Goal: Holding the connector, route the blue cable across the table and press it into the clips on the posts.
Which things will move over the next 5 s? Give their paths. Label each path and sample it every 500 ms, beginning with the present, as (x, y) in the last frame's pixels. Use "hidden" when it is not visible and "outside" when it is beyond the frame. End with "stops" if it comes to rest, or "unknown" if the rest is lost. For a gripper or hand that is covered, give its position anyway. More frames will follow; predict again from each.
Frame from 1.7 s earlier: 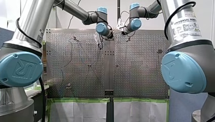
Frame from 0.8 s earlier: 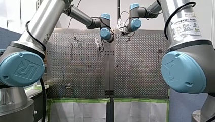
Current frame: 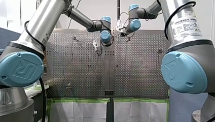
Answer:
blue cable with connector: (86, 72) (91, 78) (99, 86) (92, 84) (93, 79) (96, 83) (95, 81) (95, 80) (96, 80) (97, 80) (98, 79)
robot's left gripper: (109, 43) (110, 49) (110, 55) (107, 65) (111, 65) (113, 66) (113, 68) (110, 67) (111, 64) (112, 65) (114, 61)
robot's right gripper: (122, 34) (123, 42) (124, 51) (125, 56) (126, 61) (128, 65) (129, 65) (132, 64) (134, 64) (135, 64) (134, 59)

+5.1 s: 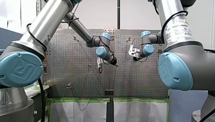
blue cable with connector: (98, 79) (97, 72) (97, 67) (98, 68) (98, 68) (98, 66) (98, 63) (99, 61) (99, 58) stops
robot's left gripper: (116, 61) (124, 58) (127, 61) (127, 58) (128, 59) (126, 60) (125, 58) (124, 45) (125, 36) (124, 39) (124, 39)
robot's right gripper: (134, 59) (135, 56) (136, 54) (136, 54) (135, 54) (135, 54) (135, 47) (136, 38) (139, 37) (140, 36) (142, 36)

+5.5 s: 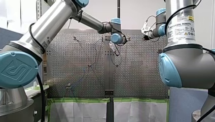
robot's left gripper: (125, 40) (122, 40) (122, 44) (122, 45) (123, 38) (116, 31) (111, 31) (111, 41) (110, 47) (107, 52) (104, 57)

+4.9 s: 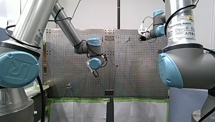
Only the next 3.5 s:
robot's left gripper: (105, 56) (101, 60) (97, 63) (93, 68) stops

